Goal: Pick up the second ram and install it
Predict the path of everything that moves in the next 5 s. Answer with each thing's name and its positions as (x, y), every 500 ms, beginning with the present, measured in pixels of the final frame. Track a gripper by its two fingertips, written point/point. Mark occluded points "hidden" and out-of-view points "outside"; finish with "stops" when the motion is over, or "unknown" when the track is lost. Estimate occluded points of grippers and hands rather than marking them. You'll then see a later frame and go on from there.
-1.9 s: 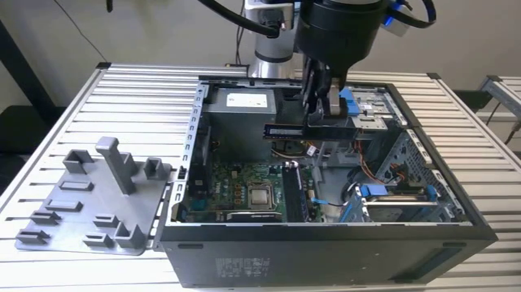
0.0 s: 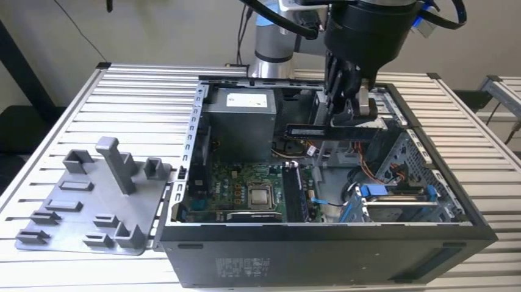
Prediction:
RAM stick: (334, 132) (335, 132) (335, 132) (334, 131) (333, 129) (331, 123) (328, 118) (326, 113) (324, 109) (322, 104) (320, 100)
gripper: (330, 129)/(330, 131) (330, 129)/(331, 131) (331, 129)/(331, 131) (331, 129)/(331, 131) (329, 126)/(330, 128) (328, 121)/(328, 123) (326, 116)/(326, 118) (324, 111)/(324, 113) (322, 106)/(322, 108) (318, 101)/(319, 103) (316, 96)/(316, 98)

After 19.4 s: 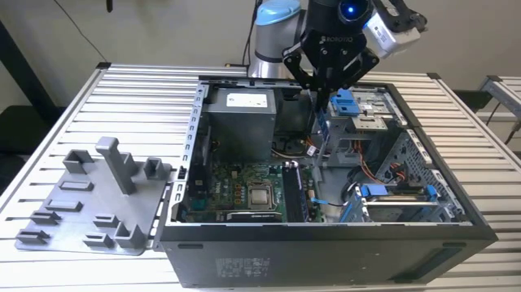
RAM stick: (320, 112) (319, 112) (319, 113) (319, 114) (319, 115) (319, 117) (319, 118) (319, 120) (318, 122) (318, 125) (317, 128)
gripper: (320, 108)/(317, 108) (319, 108)/(317, 108) (319, 109)/(316, 109) (319, 109)/(317, 109) (319, 109)/(316, 109) (319, 110)/(316, 110) (319, 111)/(316, 111) (318, 113)/(316, 113) (318, 115)/(315, 115) (317, 118)/(315, 118) (317, 120)/(314, 120)

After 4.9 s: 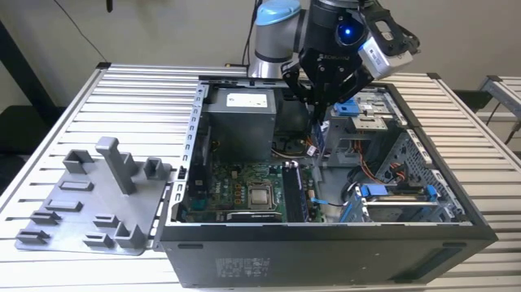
RAM stick: (317, 127) (317, 130) (316, 133) (316, 135) (316, 138) (317, 141) (317, 144) stops
gripper: (317, 119)/(314, 119) (317, 122)/(314, 122) (316, 125)/(314, 125) (316, 128)/(314, 128) (316, 131)/(313, 131) (316, 133)/(314, 133) (317, 136)/(314, 136) stops

